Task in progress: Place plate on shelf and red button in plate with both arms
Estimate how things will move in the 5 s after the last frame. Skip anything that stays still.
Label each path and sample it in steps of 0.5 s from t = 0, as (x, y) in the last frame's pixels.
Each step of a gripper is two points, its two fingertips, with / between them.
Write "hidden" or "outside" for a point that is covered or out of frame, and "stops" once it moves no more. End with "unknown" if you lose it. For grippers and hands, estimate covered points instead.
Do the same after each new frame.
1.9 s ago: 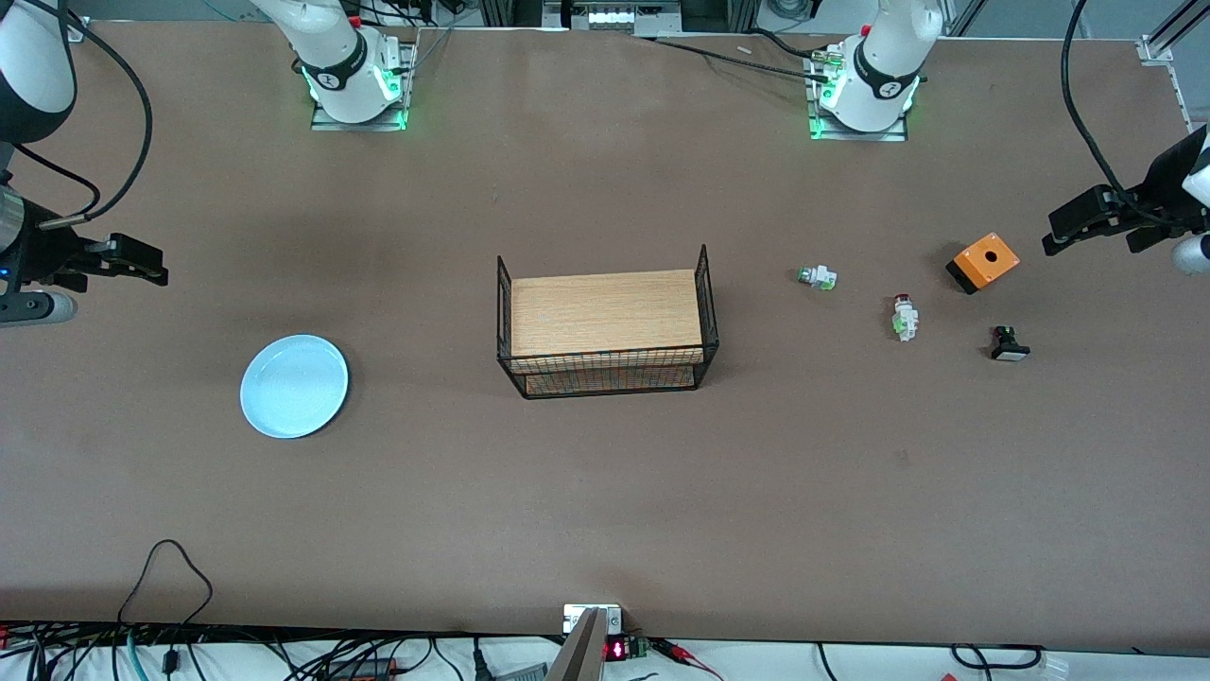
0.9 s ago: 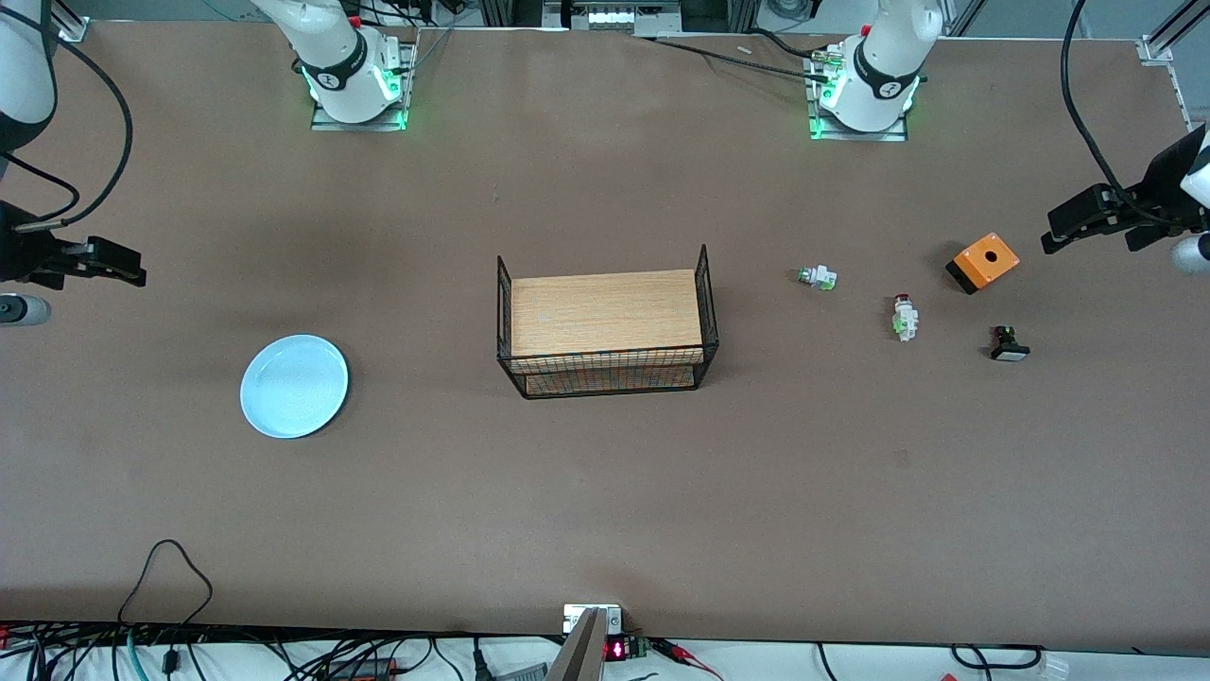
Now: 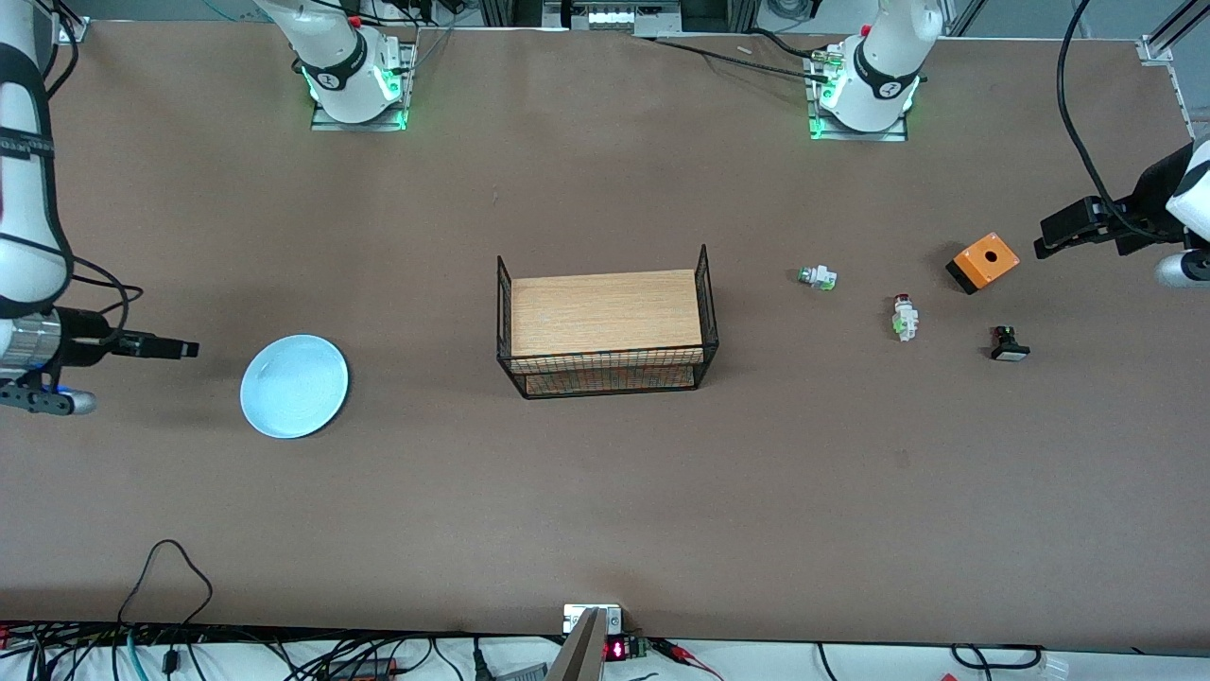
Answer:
light blue plate: (295, 386) (295, 386) (295, 386) (300, 398) (304, 397) (266, 361) (232, 325) (284, 282) (402, 269) (504, 270) (567, 259)
robot's left gripper: (1039, 251)/(1115, 249) (1042, 253)/(1118, 249) (1044, 253)/(1123, 249) (1044, 252)/(1123, 248) (1035, 251)/(1113, 248) (1032, 255)/(1109, 252) (1015, 261)/(1091, 259) (988, 274)/(1059, 274) (953, 292)/(1017, 292) (918, 318)/(975, 318) (896, 327)/(947, 327)
robot's right gripper: (149, 341)/(193, 349) (194, 379)/(233, 388) (230, 403)/(267, 409) (242, 404)/(261, 407) (259, 387)/(260, 387) (220, 350)/(221, 351) (179, 313)/(180, 313) (219, 258)/(220, 258) (336, 241)/(337, 241) (445, 238)/(447, 239) (508, 233)/(510, 234)

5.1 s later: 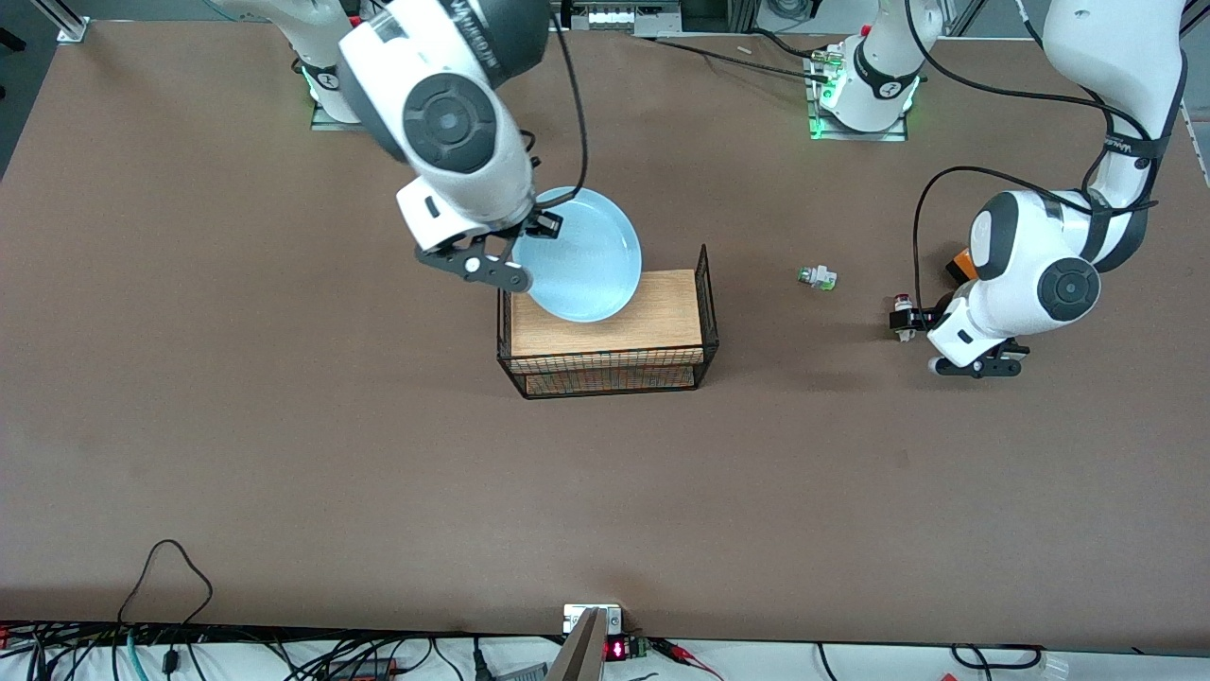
light blue plate: (577, 255) (593, 245) (605, 264) (613, 282) (609, 292) (603, 300) stops
red button with white-green body: (906, 318) (906, 318) (906, 318) (906, 318) (917, 320) (932, 322) (948, 323) (958, 320) (902, 303) hidden hidden
robot's left gripper: (896, 325)/(946, 326) (897, 322)/(945, 323) (885, 320)/(932, 322) (881, 316)/(921, 318) (890, 316)/(907, 317) (903, 317)/(920, 318) (942, 317)/(962, 319) (946, 315)/(970, 320) (865, 296)/(889, 303) (747, 269)/(770, 273) (670, 274)/(692, 277)
robot's right gripper: (517, 228)/(518, 228) (535, 219)/(537, 220) (550, 239)/(552, 240) (556, 266)/(557, 267) (548, 282)/(550, 283) (529, 300)/(545, 305) (530, 310)/(583, 331) (534, 305)/(591, 328) (431, 298)/(500, 309) (177, 323)/(254, 321) (54, 324)/(130, 325)

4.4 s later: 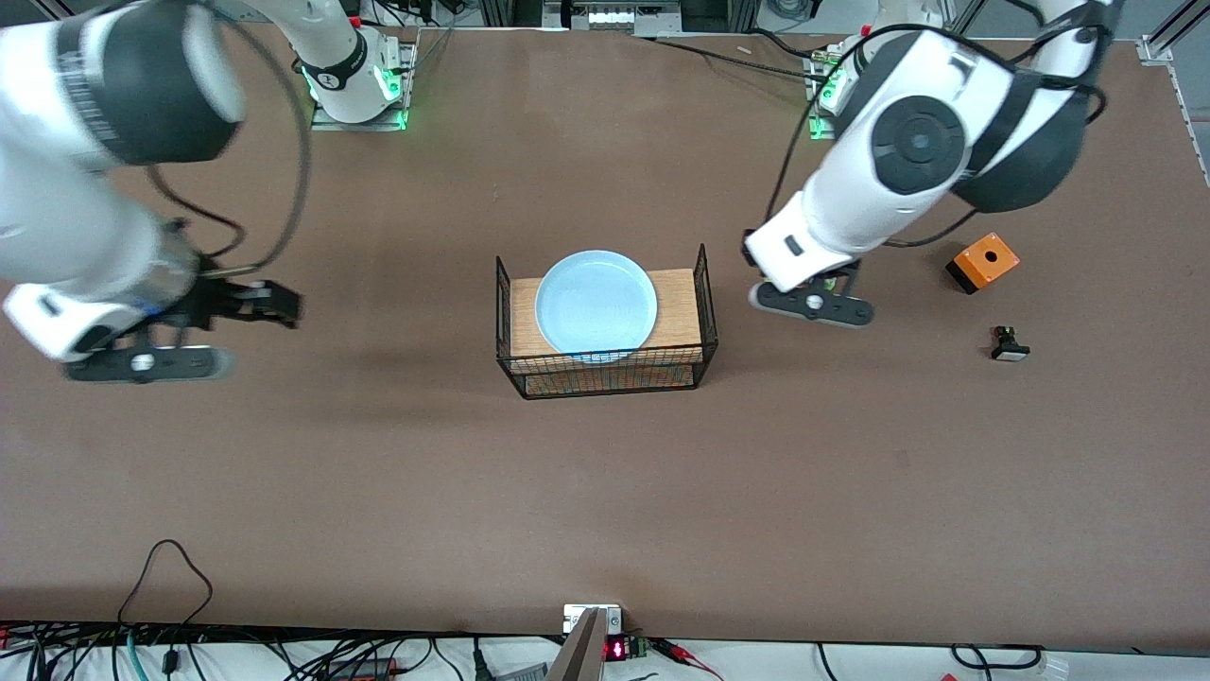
robot's left gripper: (762, 270)/(785, 275) (677, 274)/(699, 277) (646, 285)/(667, 287) (606, 281)/(626, 283) (593, 286)/(613, 287) (592, 290)/(615, 291) (573, 293)/(631, 295) (622, 306)/(686, 304) (683, 319)/(754, 317) (797, 347)/(868, 336) (963, 349)/(1036, 334)
robot's right gripper: (211, 323)/(288, 321) (57, 324)/(134, 325) (62, 323)/(138, 323) (94, 304)/(166, 303) (115, 264)/(184, 263) (123, 249)/(191, 248) (128, 256)/(196, 255) (115, 271)/(183, 270) (107, 270)/(177, 270) (89, 260)/(167, 258) (83, 251)/(162, 249)

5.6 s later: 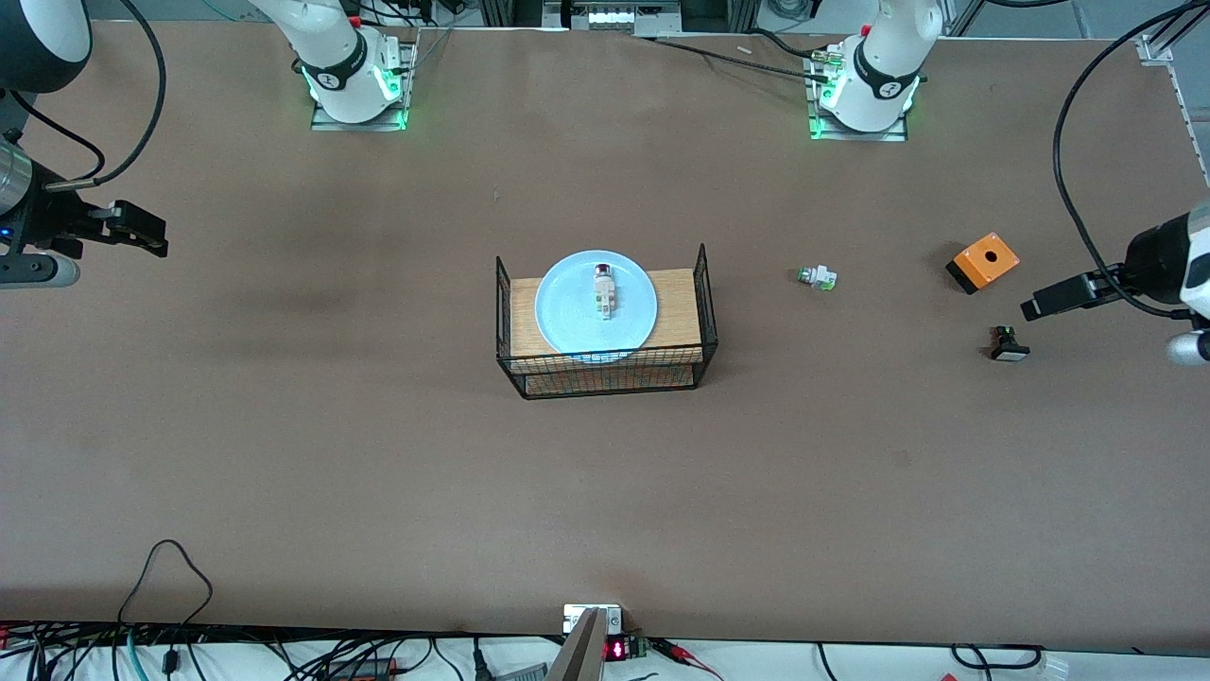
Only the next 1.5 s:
robot's left gripper: (1026, 313)/(1089, 299) (1015, 322)/(1089, 319) (1033, 299)/(1109, 295) (1027, 279)/(1099, 276)

